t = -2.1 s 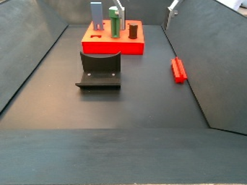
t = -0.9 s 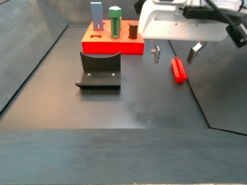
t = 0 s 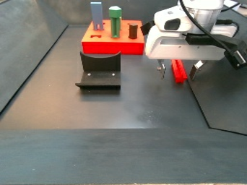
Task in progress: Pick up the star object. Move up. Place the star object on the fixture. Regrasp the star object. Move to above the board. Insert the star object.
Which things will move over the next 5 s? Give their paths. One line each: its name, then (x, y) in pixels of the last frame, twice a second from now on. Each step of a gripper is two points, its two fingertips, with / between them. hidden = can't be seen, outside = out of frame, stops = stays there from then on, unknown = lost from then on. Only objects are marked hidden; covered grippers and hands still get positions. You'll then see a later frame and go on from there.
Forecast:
red star peg: (179, 70) (177, 70) (176, 70) (176, 70) (175, 70) (171, 67) (172, 68) (174, 61) (176, 50) (180, 34) (184, 20)
gripper: (163, 78)/(189, 78) (155, 81)/(181, 81) (153, 83)/(179, 83) (157, 78)/(183, 82) (161, 74)/(177, 77) (163, 73)/(174, 75) (164, 74)/(175, 75) (166, 66)/(177, 68) (167, 57)/(179, 58) (170, 41)/(184, 43) (175, 22)/(190, 24)

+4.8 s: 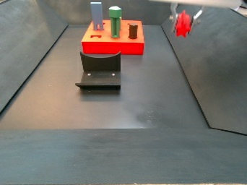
red star peg: (183, 24) (185, 14) (169, 19) (154, 23) (138, 21) (127, 16) (116, 15) (104, 16) (99, 24) (101, 42) hidden
gripper: (173, 30)/(187, 32) (175, 21)/(189, 22) (160, 27)/(175, 27) (145, 31)/(160, 31) (130, 30)/(145, 30) (119, 25)/(135, 25) (108, 24)/(124, 23) (96, 24)/(112, 23) (92, 31)/(108, 31) (94, 55)/(108, 54) (94, 73)/(106, 73)

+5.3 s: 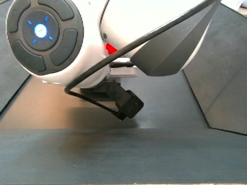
gripper: (88, 75)/(111, 74) (82, 62)/(112, 62) (79, 43)/(111, 42) (79, 12)/(112, 11) (81, 6)/(113, 4) (81, 8)/(113, 5) (80, 7)/(114, 5) (81, 6)/(115, 5) (80, 5)/(115, 3) (84, 21)/(117, 18) (87, 45)/(117, 42)

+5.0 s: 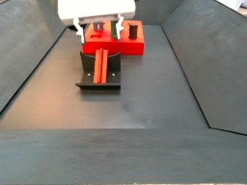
red star peg: (101, 66) (101, 66) (101, 66) (101, 56) (101, 42) hidden hidden hidden hidden hidden hidden
gripper: (87, 45)/(117, 42) (88, 59)/(116, 57) (88, 59)/(116, 57) (95, 53)/(108, 52) (95, 32)/(110, 31) (94, 3)/(112, 3) outside outside outside outside outside

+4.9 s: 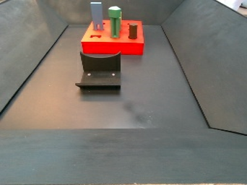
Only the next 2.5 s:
red star peg: hidden (135, 0) (133, 4) (132, 12) (133, 19) (132, 26)
gripper: outside outside outside (127, 6)/(137, 6) (128, 12)/(137, 13) (127, 21)/(136, 22)

